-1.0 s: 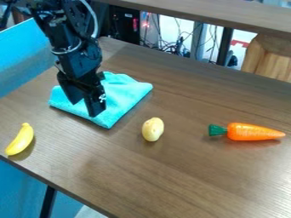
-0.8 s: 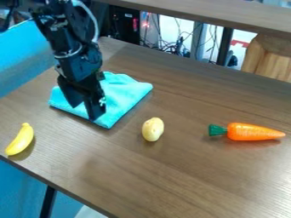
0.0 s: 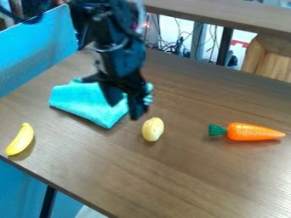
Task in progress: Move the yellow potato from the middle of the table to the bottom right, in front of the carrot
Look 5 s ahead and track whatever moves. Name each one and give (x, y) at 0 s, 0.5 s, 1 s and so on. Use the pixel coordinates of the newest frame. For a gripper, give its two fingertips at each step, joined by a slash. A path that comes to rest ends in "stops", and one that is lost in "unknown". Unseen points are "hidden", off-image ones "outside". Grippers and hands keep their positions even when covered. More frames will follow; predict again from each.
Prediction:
yellow potato: (153, 129) (153, 129) (153, 129) (153, 129) (152, 129) (154, 124) (161, 105) (195, 143) (218, 185) (227, 202) (230, 205)
black robot gripper: (113, 106)/(134, 119) (128, 111)/(152, 126) (135, 115)/(158, 130) (138, 117)/(162, 131) (139, 125)/(162, 137) (144, 124)/(164, 135) (152, 106)/(172, 116) (185, 142)/(206, 158) (208, 181)/(228, 202) (217, 198)/(237, 216) (220, 201)/(242, 216)

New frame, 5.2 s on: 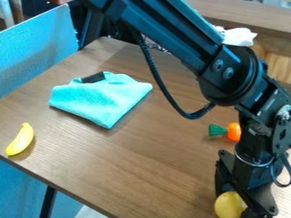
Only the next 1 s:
yellow potato: (231, 206) (236, 213) (245, 216)
black robot gripper: (221, 202)/(244, 216) (227, 198)/(255, 216) (223, 168)/(251, 204)

